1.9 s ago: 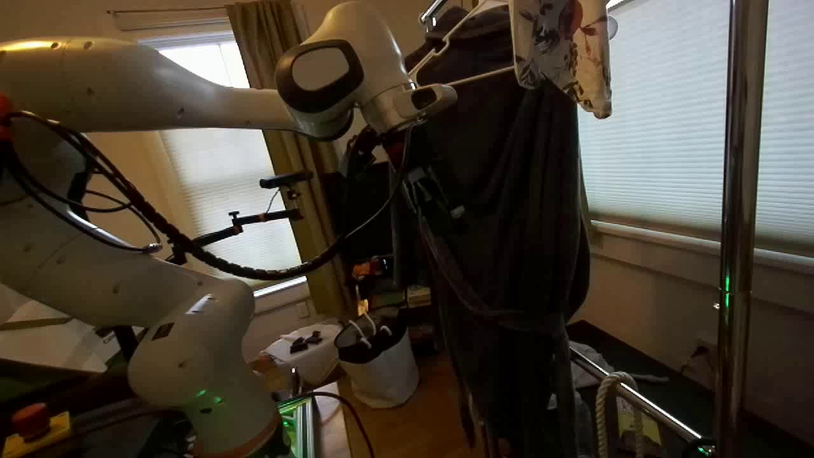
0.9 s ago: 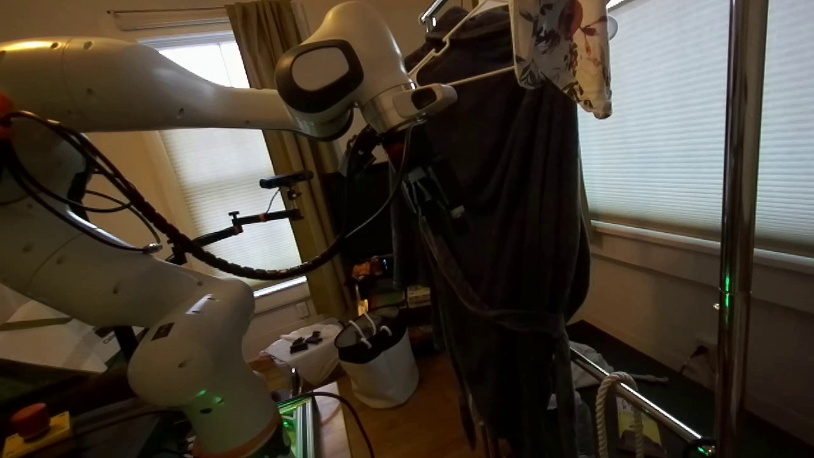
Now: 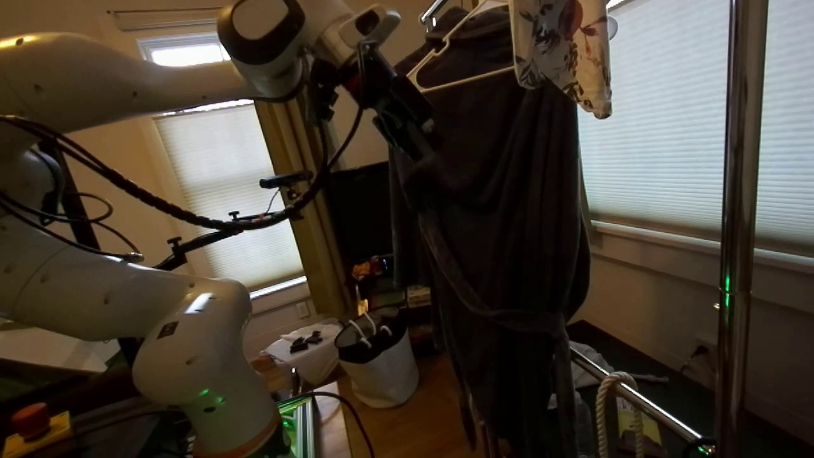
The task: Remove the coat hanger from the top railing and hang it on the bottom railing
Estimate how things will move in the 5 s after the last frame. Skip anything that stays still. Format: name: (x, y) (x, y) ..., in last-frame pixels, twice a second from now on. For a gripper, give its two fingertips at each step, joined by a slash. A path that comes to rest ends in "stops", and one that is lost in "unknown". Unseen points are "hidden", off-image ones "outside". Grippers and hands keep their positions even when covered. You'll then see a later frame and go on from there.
white plastic coat hanger: (491, 43) (489, 43) (489, 43) (490, 43) (491, 43) (488, 36) (486, 29) (484, 58) (484, 111) (463, 200) (429, 312)
gripper: (440, 144)/(422, 159) (421, 84)/(404, 105) (433, 42)/(413, 59) (434, 20)/(414, 33) (457, 54)/(442, 60) (454, 39)/(451, 43) (456, 34)/(455, 36) (437, 20)/(437, 22) (433, 95)/(433, 96) (422, 206)/(423, 206) (399, 299)/(399, 297)

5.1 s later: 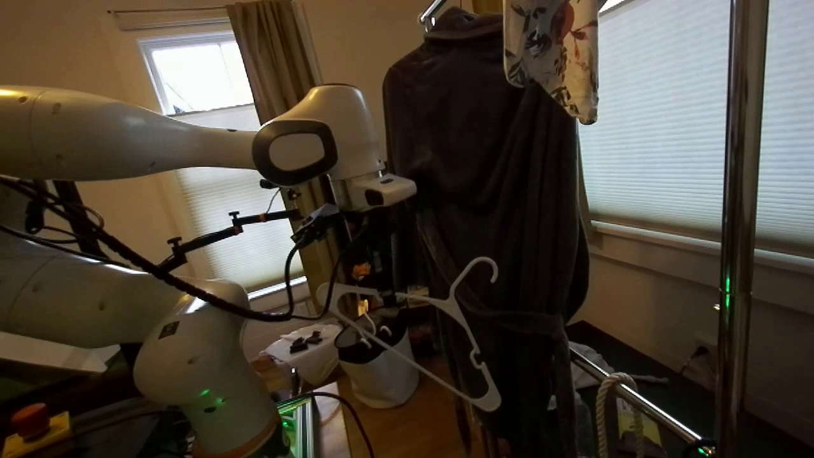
white plastic coat hanger: (425, 327) (427, 342) (449, 359) (473, 392) (497, 426) (537, 449) (547, 440) (570, 422) (568, 431) (583, 428) (585, 437)
gripper: (394, 306)/(394, 304) (391, 318)/(391, 316) (414, 347)/(414, 343) (424, 364)/(423, 360) (452, 407)/(451, 402) (494, 441)/(493, 436) (509, 433)/(507, 428) (535, 402)/(533, 398) (532, 423)/(530, 419) (552, 409)/(550, 405) (546, 427)/(544, 423)

